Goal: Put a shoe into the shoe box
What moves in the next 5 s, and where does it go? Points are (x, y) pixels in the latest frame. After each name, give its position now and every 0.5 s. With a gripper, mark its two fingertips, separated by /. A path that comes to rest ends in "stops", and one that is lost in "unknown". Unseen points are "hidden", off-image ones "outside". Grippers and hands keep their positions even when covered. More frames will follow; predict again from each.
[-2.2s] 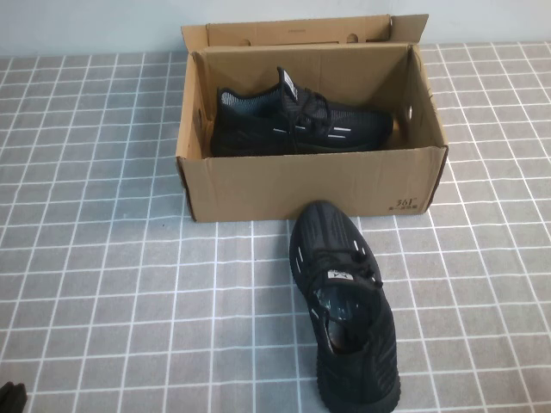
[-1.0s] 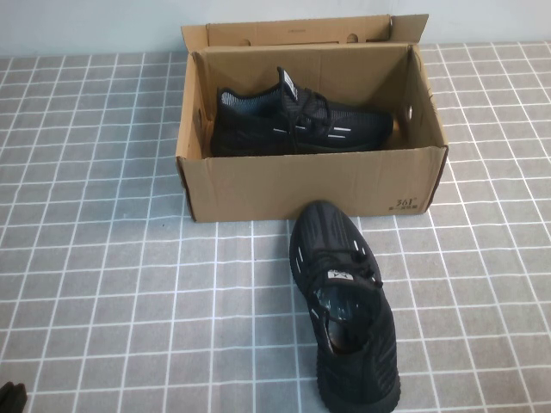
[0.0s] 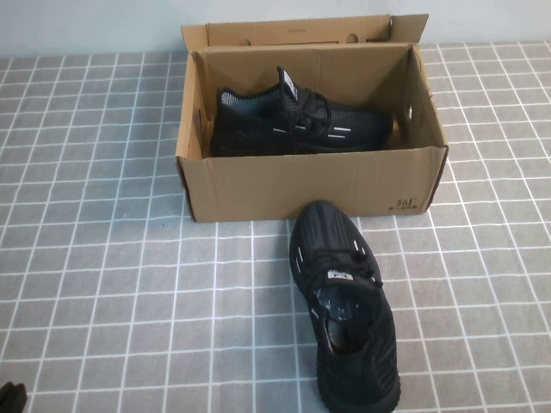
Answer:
black sneaker: (345, 308) (345, 308) (345, 308) (349, 310) (354, 313) (365, 302) (390, 254) (381, 261) (371, 255) (366, 231) (383, 138)
robot's left gripper: (13, 393)/(13, 393) (13, 393)/(13, 393) (13, 393)/(13, 393) (13, 393)/(13, 393) (13, 393)/(13, 393) (13, 393)/(13, 393) (13, 393)/(13, 393) (10, 392)/(10, 392) outside (39, 285)/(39, 285) (165, 155)/(165, 155)
robot's right gripper: outside (549, 292)/(549, 292) (370, 319)/(378, 298) (337, 295)/(347, 254) (337, 287)/(343, 259) (367, 256)/(368, 253) (398, 146)/(399, 143) (376, 172)/(377, 169) (359, 167)/(360, 164) (355, 164)/(356, 162) (390, 65)/(391, 63)

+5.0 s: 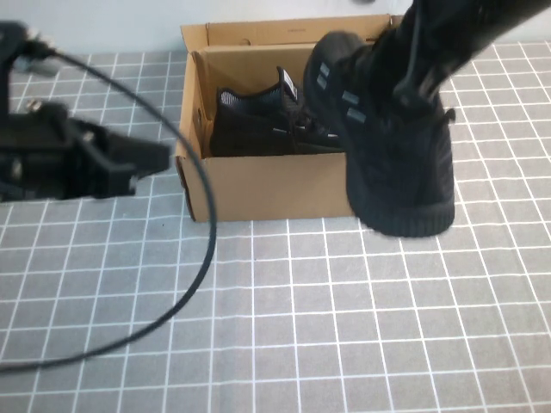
black sneaker: (383, 138) (368, 73) (325, 127) (346, 188) (365, 208) (384, 206) (379, 197) (353, 167) (335, 85) (320, 104) (319, 122)
robot's left gripper: (165, 155)/(165, 155) (226, 110)/(226, 110) (218, 23)/(230, 41) (263, 98)/(271, 135) (309, 116)/(310, 162) (338, 147)/(338, 187) (352, 175)/(352, 184) (330, 166)/(331, 169) (324, 55)/(324, 57) (310, 85)/(310, 87) (316, 106)/(317, 108)
robot's right gripper: (390, 65)/(391, 63) (376, 7)/(376, 5) (312, 61)/(312, 59) (323, 140)/(323, 138) (341, 137)/(340, 135) (341, 137)/(341, 135) (347, 144)/(346, 142) (419, 87)/(437, 43) outside outside outside

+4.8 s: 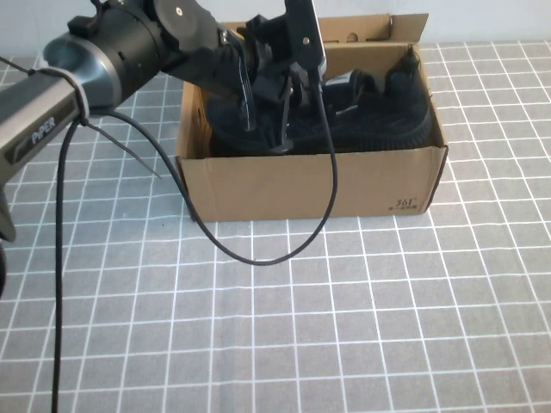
black sneaker: (320, 112) (317, 138) (314, 151) (319, 150) (322, 147) (319, 155) stops
robot's left gripper: (315, 97)/(316, 98) (317, 125)/(317, 127) (319, 150)/(319, 151) (328, 143)/(328, 144) (331, 138)/(332, 139) (323, 154)/(323, 155) (321, 147)/(326, 159) (298, 59)/(317, 88) (287, 9)/(287, 9) outside (151, 23)/(151, 23)

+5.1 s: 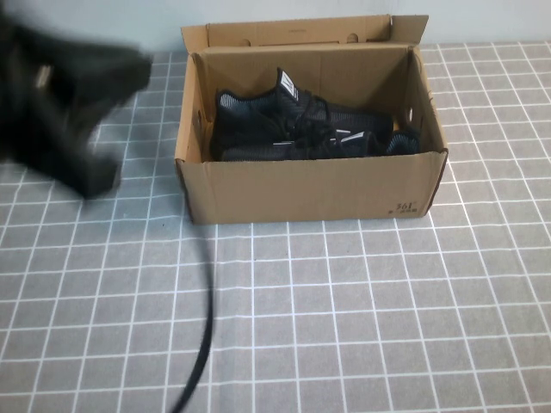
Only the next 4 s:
robot's left gripper: (135, 64)/(135, 64) (13, 273)/(13, 273) (89, 386)/(89, 386) (107, 411)/(107, 411) outside outside outside outside (53, 366)/(53, 366)

